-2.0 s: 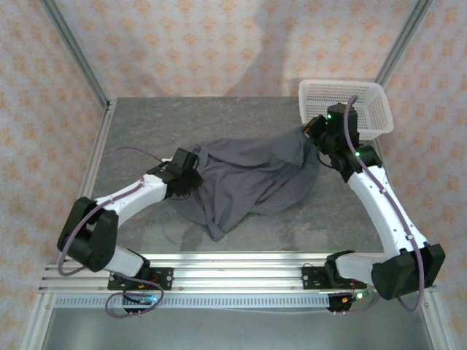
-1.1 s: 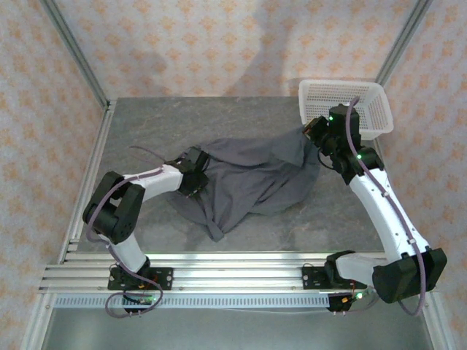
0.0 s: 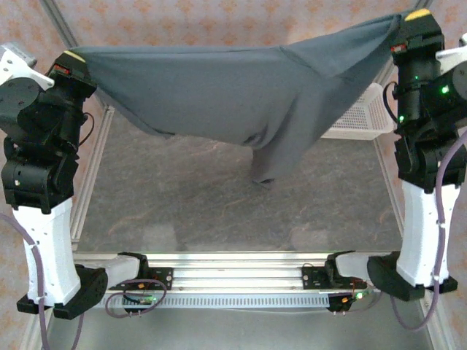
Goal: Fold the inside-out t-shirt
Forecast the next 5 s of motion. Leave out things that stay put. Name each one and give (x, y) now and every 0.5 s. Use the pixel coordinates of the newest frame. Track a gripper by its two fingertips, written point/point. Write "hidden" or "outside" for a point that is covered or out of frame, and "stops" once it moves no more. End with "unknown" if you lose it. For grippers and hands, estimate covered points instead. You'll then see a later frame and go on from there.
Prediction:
grey t-shirt: (252, 95) (237, 110) (250, 136) (242, 164) (242, 194) (242, 193) (240, 189) (230, 175) stops
robot's left gripper: (68, 55)/(68, 55) (37, 71)/(37, 71) (50, 59)/(50, 59) (128, 86)/(137, 77) (148, 94)/(157, 85) (182, 170)/(182, 170) (170, 152)/(170, 152) (152, 137)/(154, 135) (164, 136)/(170, 132) (168, 175)/(176, 171) (164, 173)/(173, 169)
robot's right gripper: (418, 13)/(418, 13) (442, 4)/(442, 4) outside (303, 29)/(310, 36) (296, 64)/(308, 73) (294, 163)/(294, 163) (284, 163)/(284, 163) (276, 142)/(276, 142) (301, 190)/(306, 194) (286, 242)/(296, 245) (294, 246)/(297, 247)

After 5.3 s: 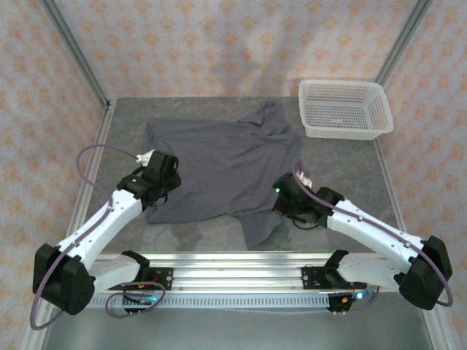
grey t-shirt: (228, 171) (228, 165) (229, 159) (230, 153) stops
robot's left gripper: (161, 181)/(172, 176) (154, 206)/(164, 202) (160, 207)/(160, 206) (151, 175)/(151, 175) (146, 162)/(154, 158) (158, 182)/(164, 180) (164, 188)/(170, 187) (164, 182)/(172, 180) (166, 183)/(170, 182) (161, 186)/(165, 185) (159, 186)/(166, 185)
robot's right gripper: (284, 206)/(284, 206) (296, 182)/(296, 182) (305, 178)/(305, 178) (320, 168)/(320, 168) (315, 156)/(315, 156) (307, 154)/(307, 154) stops

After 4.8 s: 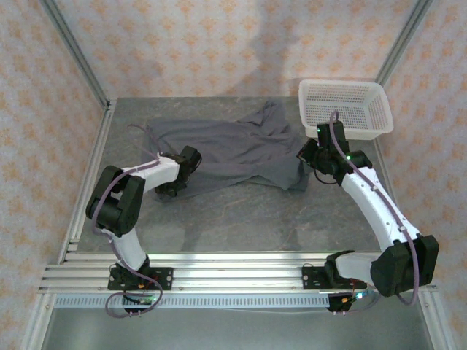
grey t-shirt: (228, 152) (228, 152) (228, 152) (228, 152) (228, 152) (232, 137) (236, 118) (241, 100) (226, 118) (226, 117) (223, 55)
robot's left gripper: (159, 186)/(166, 185) (161, 188)/(171, 186) (158, 184)/(165, 183) (161, 184)/(170, 182) (161, 183)/(168, 182) (160, 186)/(162, 185) (133, 107)/(133, 107) (90, 69)/(90, 69) (47, 64)/(47, 64) (50, 22)/(50, 22) outside
robot's right gripper: (306, 153)/(306, 153) (305, 153)/(305, 153) (305, 153)/(305, 153) (305, 153)/(305, 153) (306, 152)/(306, 152) (306, 152)/(306, 152) (324, 84)/(324, 84) (382, 27)/(382, 27) (404, 17)/(404, 17) outside outside

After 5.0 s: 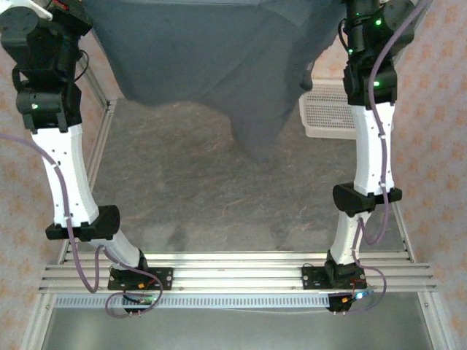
grey t-shirt: (223, 55) (228, 94) (223, 121) (227, 136) (230, 155) (232, 162) (230, 162) (229, 162) stops
robot's left gripper: outside (147, 121)/(147, 121) (162, 156)/(162, 156) (145, 168)/(145, 168) (128, 193)/(133, 187) (155, 162)/(159, 159) (165, 138)/(165, 138) (165, 127)/(165, 127) (153, 124)/(157, 120) (155, 181)/(161, 177) (148, 189)/(154, 185)
robot's right gripper: outside (286, 84)/(286, 84) (282, 134)/(282, 134) (306, 156)/(306, 156) (315, 200)/(316, 202) (302, 145)/(309, 151) (286, 164)/(286, 164) (274, 180)/(274, 180) (291, 164)/(296, 168) (296, 195)/(304, 200) (296, 198)/(301, 201)

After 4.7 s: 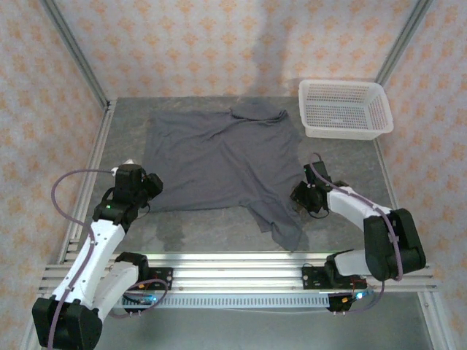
grey t-shirt: (226, 163) (226, 163) (226, 163) (229, 163) (232, 164) (234, 166) (235, 167) (235, 168) (236, 170) (237, 165) (238, 160)
robot's left gripper: (150, 184)/(156, 180) (148, 190)/(154, 185) (143, 194)/(149, 189) (134, 217)/(144, 205) (142, 214)/(151, 204) (148, 214)/(154, 207) (148, 214)/(151, 210) (145, 211)/(145, 211) (138, 203)/(138, 203) (142, 178)/(142, 178) (148, 171)/(148, 171)
robot's right gripper: (295, 196)/(302, 201) (297, 199)/(301, 201) (299, 198)/(299, 198) (306, 183)/(306, 183) (317, 179)/(317, 179) (318, 180)/(318, 180) (318, 180)/(318, 180) (322, 195)/(322, 195) (323, 201)/(323, 201) (323, 184)/(323, 184) (322, 166)/(322, 166)

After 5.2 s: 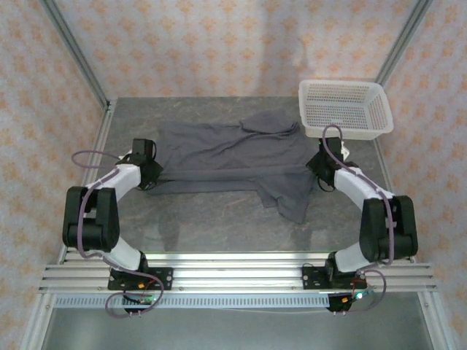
robot's left gripper: (150, 175)/(150, 175) (147, 173)/(152, 167) (183, 175)/(191, 173) (185, 182)/(195, 181) (185, 183)/(200, 182) (180, 188)/(198, 186) (184, 190)/(202, 188) (183, 189)/(202, 187) (182, 190)/(201, 188) (176, 179)/(176, 179) (155, 190)/(155, 190)
robot's right gripper: (320, 166)/(320, 166) (317, 158)/(324, 165) (300, 206)/(307, 211) (297, 214)/(297, 214) (283, 141)/(283, 141) (284, 141)/(290, 147) (276, 165)/(282, 171) (276, 162)/(276, 162) (256, 113)/(261, 118) (295, 155)/(295, 155) (318, 182)/(318, 182)

